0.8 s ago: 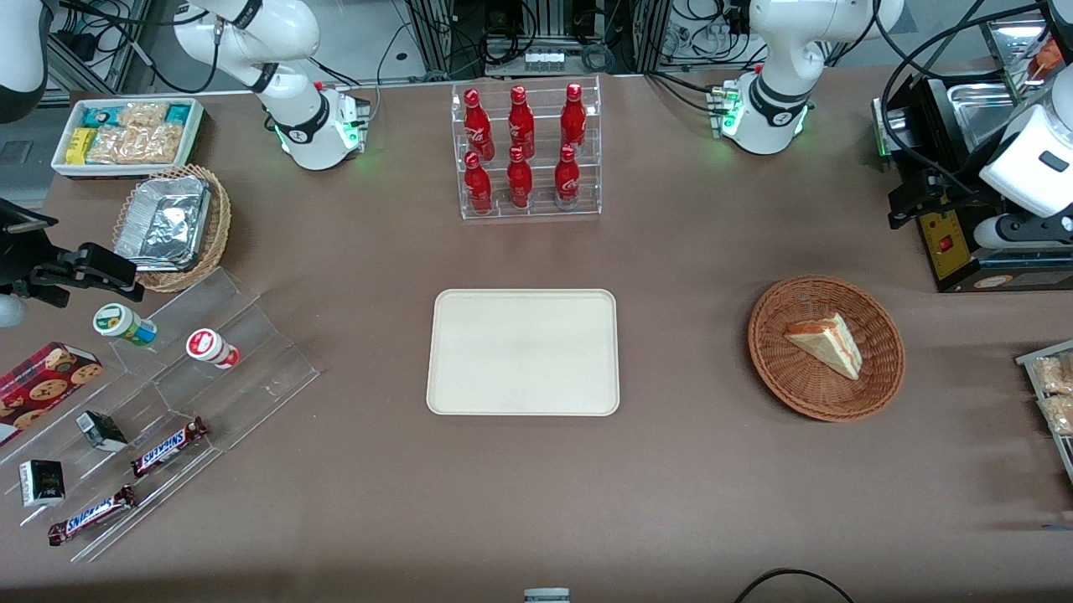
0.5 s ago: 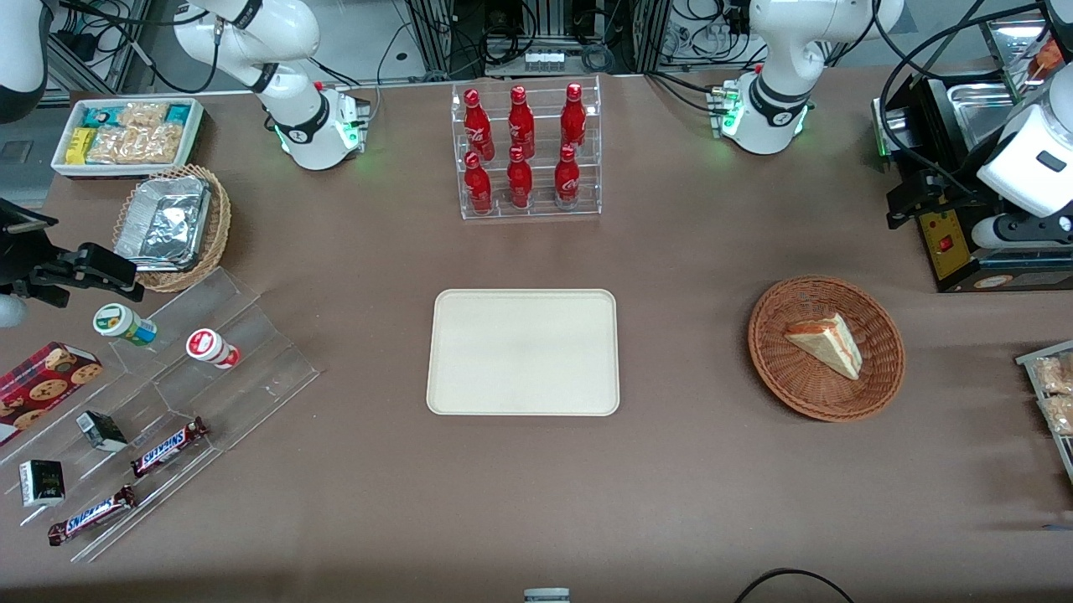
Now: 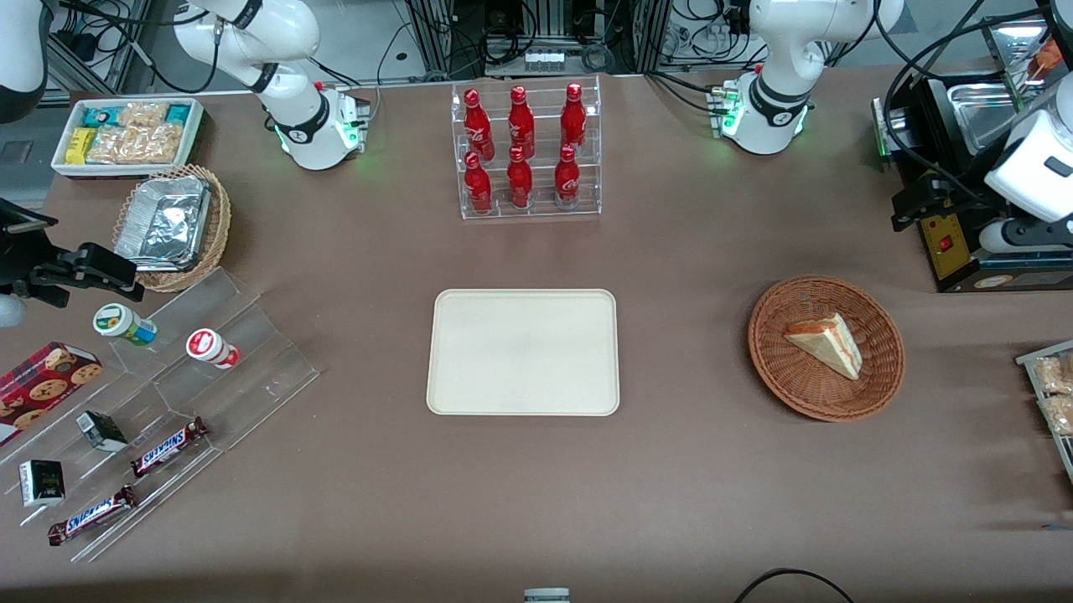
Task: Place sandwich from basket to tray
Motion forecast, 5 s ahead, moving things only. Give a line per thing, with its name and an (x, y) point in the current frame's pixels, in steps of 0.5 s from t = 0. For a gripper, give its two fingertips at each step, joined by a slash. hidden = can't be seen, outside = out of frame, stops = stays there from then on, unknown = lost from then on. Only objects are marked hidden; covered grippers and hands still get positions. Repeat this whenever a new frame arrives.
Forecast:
triangular sandwich: (827, 343) (827, 343) (827, 343) (827, 343) (827, 343) (827, 343) (827, 343) (801, 344) (736, 347) (664, 348) (603, 346)
gripper: (897, 226)/(968, 222) (918, 260)/(979, 241) (880, 305)/(924, 275) (852, 330)/(878, 293) (842, 351)/(862, 312) (832, 360)/(850, 322) (818, 353)/(831, 328) (822, 341)/(831, 328) (742, 344)/(757, 334) (649, 335)/(664, 332) (597, 330)/(611, 330)

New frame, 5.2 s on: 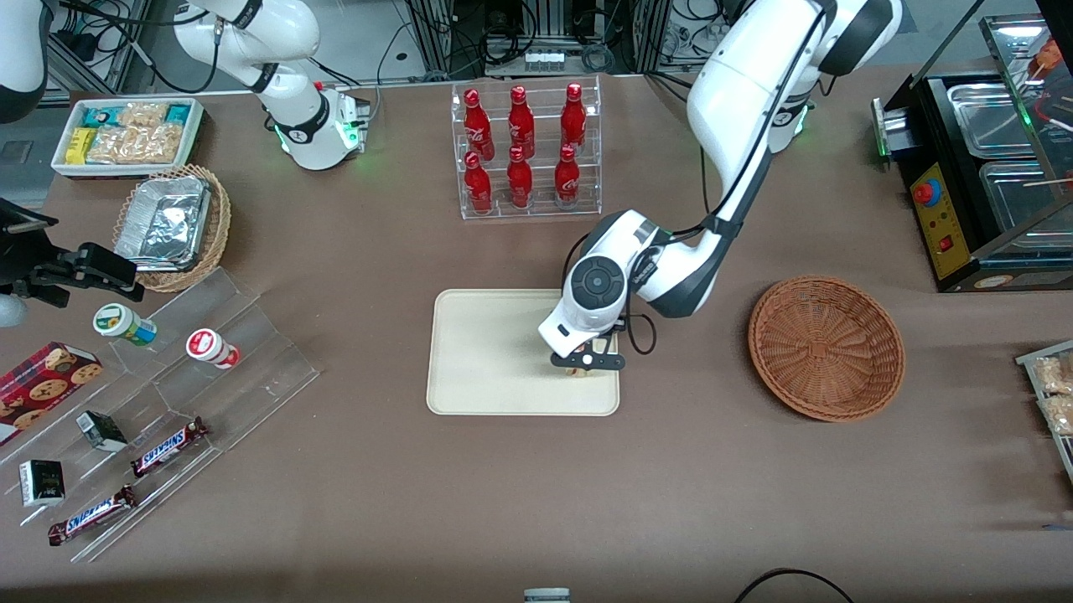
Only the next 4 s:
gripper: (579, 330)/(593, 331) (571, 339)/(587, 339) (573, 342)/(592, 341) (566, 346)/(599, 344) (603, 346)/(653, 338) (761, 340)/(818, 324) (826, 273)/(889, 260) (867, 238)/(934, 229) (865, 239)/(931, 230)

